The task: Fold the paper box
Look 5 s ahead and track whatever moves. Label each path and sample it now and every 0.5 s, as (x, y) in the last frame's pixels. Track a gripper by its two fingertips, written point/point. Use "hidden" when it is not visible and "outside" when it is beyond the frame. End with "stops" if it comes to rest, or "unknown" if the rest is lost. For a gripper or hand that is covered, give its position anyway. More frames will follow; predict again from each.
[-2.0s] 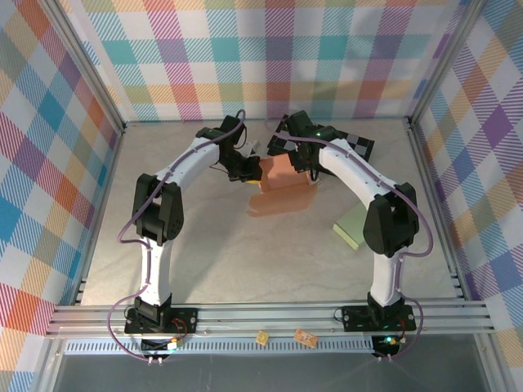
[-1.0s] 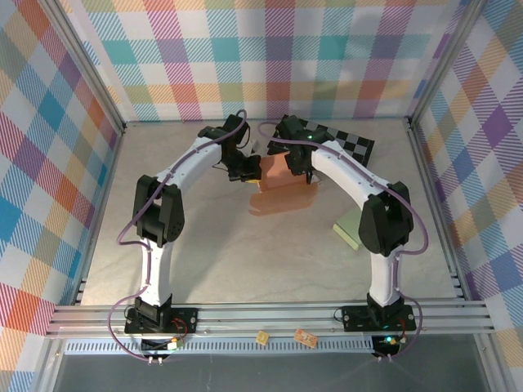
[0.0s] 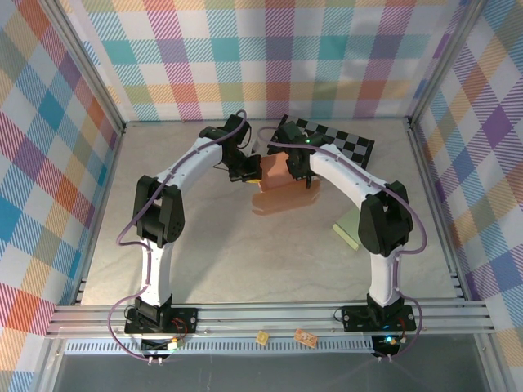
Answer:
robot's left gripper: (259, 180)/(259, 180) (259, 181)/(259, 181) (259, 183)/(259, 183) (254, 181)/(265, 177) (254, 174)/(262, 172) (256, 175)/(257, 175) (256, 174)/(257, 174) (257, 175)/(271, 173) (255, 172)/(270, 169) (254, 172)/(263, 171) (257, 173)/(257, 173)
robot's right gripper: (306, 170)/(312, 168) (307, 171)/(307, 170) (304, 172)/(305, 172) (302, 175)/(303, 175) (300, 175)/(301, 175) (301, 177)/(301, 177) (301, 178)/(301, 178) (302, 180)/(302, 180) stops

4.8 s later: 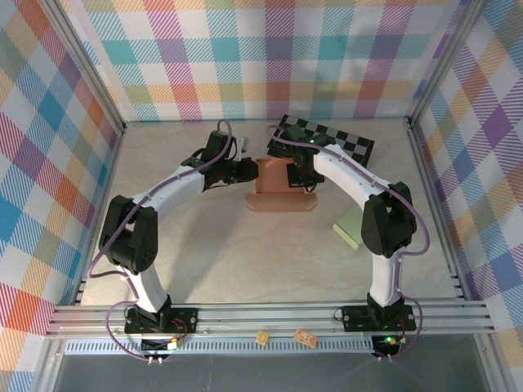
salmon pink paper box: (280, 185) (278, 193) (276, 201) (274, 207) (272, 207) (271, 207) (270, 207) (270, 207) (270, 209) (264, 202) (265, 199)
robot's left gripper: (257, 173)/(259, 173) (258, 172)/(258, 172) (256, 187)/(257, 187) (250, 200)/(256, 199) (251, 199)/(252, 199) (247, 199)/(259, 197) (244, 194)/(258, 192) (243, 207)/(253, 205) (242, 209)/(250, 208) (243, 185)/(265, 181) (219, 161)/(245, 147)
robot's right gripper: (302, 184)/(303, 183) (303, 183)/(303, 183) (301, 193)/(302, 193) (296, 202)/(297, 202) (295, 201)/(295, 201) (294, 202)/(294, 202) (292, 203)/(293, 203) (292, 204)/(292, 203) (292, 207)/(292, 207) (285, 211)/(286, 211) (282, 221)/(282, 221)

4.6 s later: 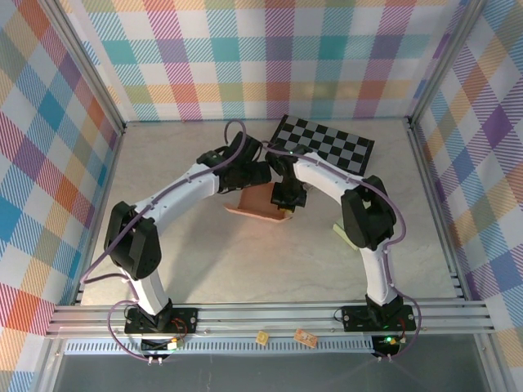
salmon pink paper box: (263, 200) (265, 199) (267, 197) (267, 199) (267, 199) (268, 199) (270, 199) (270, 192) (269, 195) (271, 201) (272, 207)
robot's left gripper: (241, 180)/(263, 175) (216, 159)/(242, 143) (207, 173)/(229, 152) (204, 156)/(225, 139) (227, 189)/(242, 182) (239, 191)/(250, 187) (242, 186)/(242, 186) (253, 168)/(253, 168) (255, 176)/(255, 176) (264, 182)/(265, 185) (263, 162)/(274, 178)
robot's right gripper: (285, 212)/(286, 212) (280, 221)/(280, 222) (274, 219)/(276, 222) (276, 205)/(284, 220) (293, 169)/(306, 180) (291, 185)/(304, 190) (293, 185)/(304, 191) (296, 181)/(307, 186) (310, 198)/(322, 202) (307, 201)/(319, 204) (305, 198)/(318, 198)

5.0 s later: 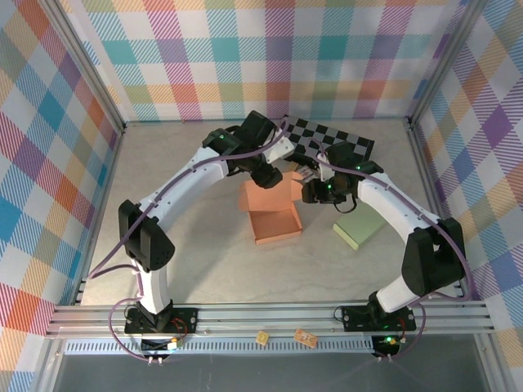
salmon pink paper box: (272, 207) (273, 207) (273, 206) (275, 205) (276, 204) (276, 199) (270, 193) (267, 193) (268, 187) (272, 188) (272, 189)
robot's left gripper: (263, 161)/(274, 177) (226, 196)/(244, 202) (233, 201)/(248, 205) (241, 201)/(252, 203) (246, 198)/(251, 199) (247, 193)/(251, 194) (244, 181)/(247, 182) (245, 178)/(246, 178) (245, 172)/(246, 172) (247, 171)/(249, 172) (248, 173)/(251, 174)
robot's right gripper: (305, 198)/(319, 198) (305, 194)/(318, 193) (304, 194)/(317, 194) (299, 194)/(312, 193) (297, 189)/(305, 188) (297, 187)/(297, 187) (290, 188)/(291, 188) (288, 188)/(297, 187) (296, 163)/(310, 169) (298, 155)/(306, 167) (291, 167)/(298, 179)

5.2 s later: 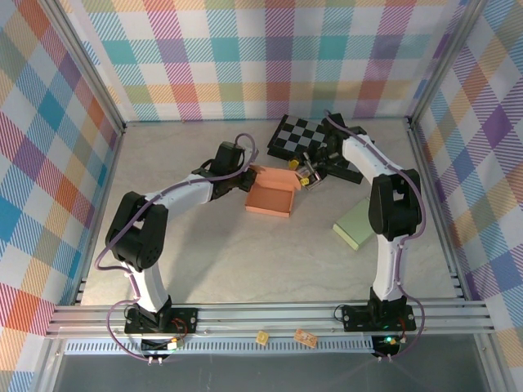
salmon pink paper box: (272, 190) (271, 189) (269, 191) (266, 194) (266, 194) (266, 194) (266, 194) (265, 194) (265, 195) (265, 198) (263, 202)
robot's left gripper: (249, 173)/(252, 175) (250, 170)/(254, 171) (251, 175)/(254, 175) (249, 184)/(255, 184) (248, 191)/(255, 190) (245, 200)/(254, 199) (242, 207)/(252, 205) (232, 216)/(243, 214) (236, 152)/(250, 149) (238, 193)/(251, 191) (235, 199)/(248, 198)
robot's right gripper: (290, 169)/(297, 181) (288, 169)/(294, 179) (287, 176)/(292, 185) (284, 184)/(290, 191) (283, 191)/(289, 197) (283, 191)/(289, 197) (283, 191)/(289, 197) (284, 190)/(290, 195) (284, 190)/(290, 195) (284, 191)/(290, 196) (283, 194)/(293, 201)

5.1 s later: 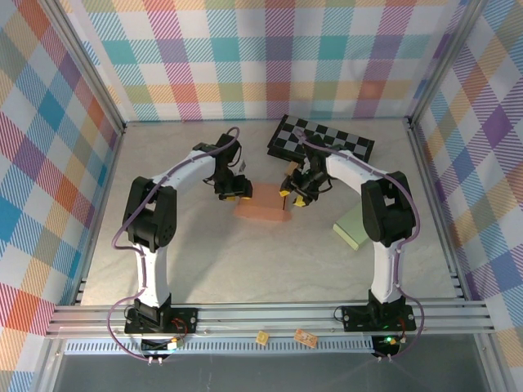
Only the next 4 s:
robot's left gripper: (235, 199)/(247, 198) (236, 203)/(245, 202) (236, 204)/(243, 203) (236, 204)/(240, 202) (233, 203)/(234, 203) (232, 204)/(234, 204) (213, 177)/(228, 172) (262, 189)/(273, 207) (256, 207)/(261, 230)
robot's right gripper: (282, 196)/(293, 203) (282, 203)/(289, 208) (279, 202)/(290, 209) (279, 202)/(289, 210) (276, 199)/(285, 208) (269, 191)/(276, 200) (269, 189)/(274, 197) (277, 197)/(282, 206) (281, 205)/(286, 215)

